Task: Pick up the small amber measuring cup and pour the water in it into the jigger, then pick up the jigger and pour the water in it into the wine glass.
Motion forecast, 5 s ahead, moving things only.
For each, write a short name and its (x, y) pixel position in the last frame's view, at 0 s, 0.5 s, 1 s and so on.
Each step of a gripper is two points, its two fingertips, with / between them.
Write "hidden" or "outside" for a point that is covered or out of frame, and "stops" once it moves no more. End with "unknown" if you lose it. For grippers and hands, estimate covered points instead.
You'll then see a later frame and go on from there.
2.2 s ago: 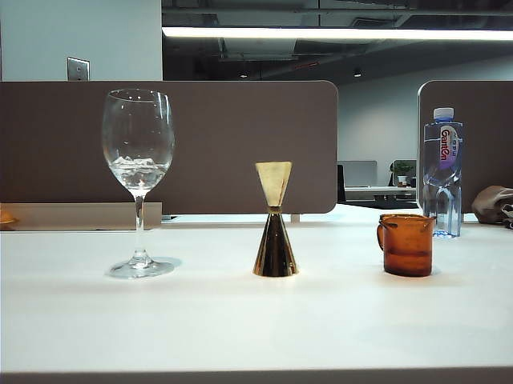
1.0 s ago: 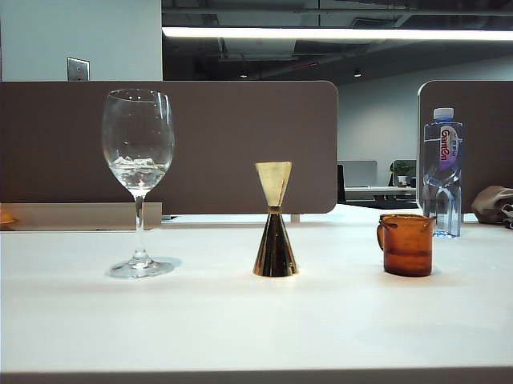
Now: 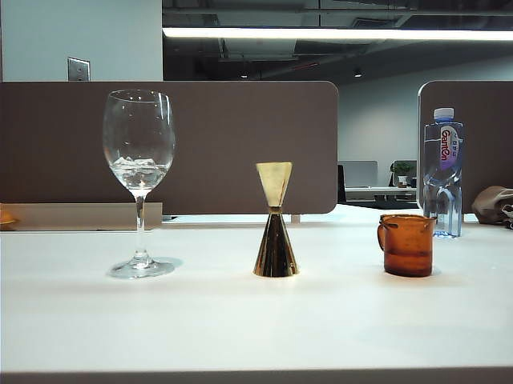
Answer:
robot's right gripper: outside outside outside outside outside outside outside outside (486, 1)/(487, 2) (445, 118)/(447, 119) (440, 112)/(452, 119)

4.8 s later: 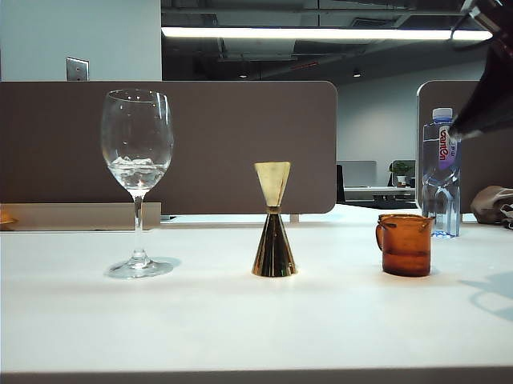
small amber measuring cup: (406, 245) (406, 245) (406, 245) (406, 245) (407, 245) (407, 245) (410, 241) (412, 241) (406, 228) (376, 180) (334, 132)
robot's right gripper: (450, 128)/(451, 129) (458, 159)/(475, 165) (429, 208)/(469, 218) (416, 233)/(463, 241) (395, 234)/(441, 241) (385, 247)/(429, 252) (376, 255)/(416, 259) (383, 257)/(411, 260) (380, 249)/(408, 249) (352, 183)/(379, 181) (303, 141)/(328, 136)

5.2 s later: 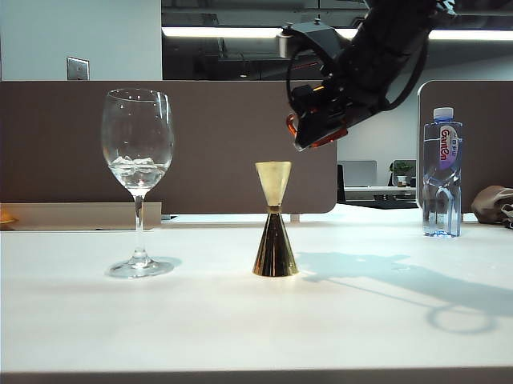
small amber measuring cup: (320, 116) (309, 110) (301, 106) (293, 105) (291, 109) (290, 106) (287, 100) (284, 95) (290, 90) (306, 80) (341, 92)
robot's right gripper: (297, 145)/(321, 136) (295, 144)/(312, 126) (292, 133)/(305, 111) (282, 141)/(292, 116) (283, 145)/(289, 118) (284, 142)/(286, 113) (282, 131)/(281, 101) (278, 121)/(275, 90) (276, 121)/(273, 90) (276, 122)/(278, 91) (326, 108)/(348, 89)

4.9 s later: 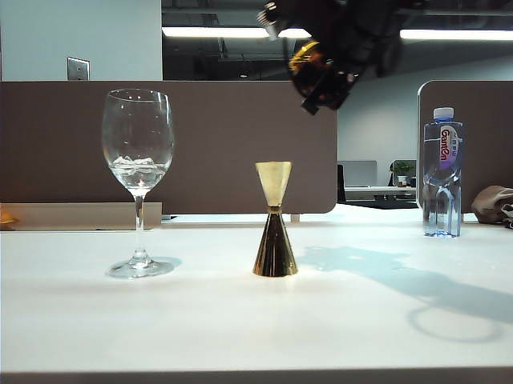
small amber measuring cup: (318, 73) (394, 153) (401, 201) (399, 241) stops
robot's right gripper: (311, 103)/(329, 80) (377, 183)/(409, 181) (372, 221)/(402, 221) (371, 260)/(400, 260) (366, 258)/(404, 257) (375, 241)/(432, 239) (327, 197)/(383, 199) (265, 197)/(318, 199) (245, 216)/(288, 216) (248, 211)/(279, 212) (252, 216)/(275, 216)

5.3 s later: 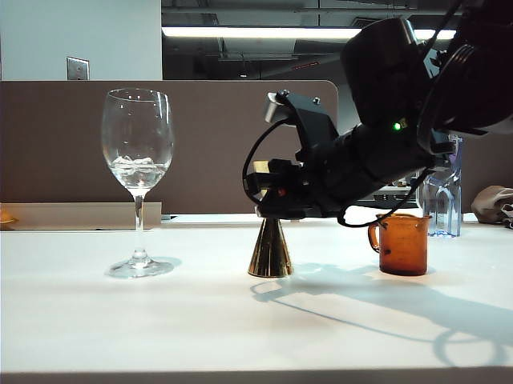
gold metal jigger: (271, 220) (265, 210) (247, 169) (231, 114) (207, 92) (198, 88) (189, 84) (188, 91) (193, 86) (192, 63) (203, 47)
robot's right gripper: (257, 214)/(269, 214) (260, 212)/(268, 212) (235, 165)/(241, 164) (219, 114)/(225, 114) (195, 89)/(201, 89) (188, 72)/(194, 71) (175, 75)/(180, 73) (179, 99)/(182, 95) (187, 98)/(189, 93) (184, 76)/(184, 69) (176, 39)/(175, 32)

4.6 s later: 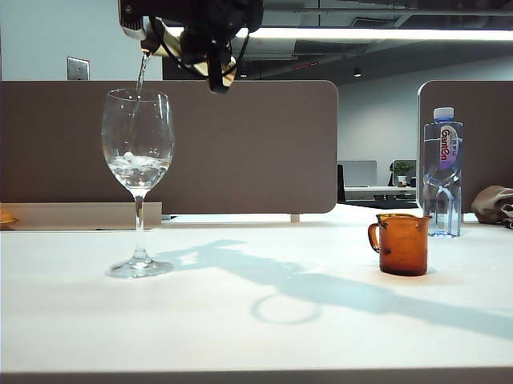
gold metal jigger: (191, 56) (208, 44) (227, 48) (257, 129) (264, 189) (258, 214) (252, 218) stops
robot's right gripper: (182, 64)/(182, 58) (169, 37)/(168, 29) (224, 40)/(227, 34) (264, 120)/(271, 120) (251, 193)/(258, 193) (249, 207)/(256, 207) (240, 211)/(252, 211) (232, 233)/(275, 227) (294, 169)/(304, 168) (384, 112)/(386, 111) (503, 132)/(505, 131)

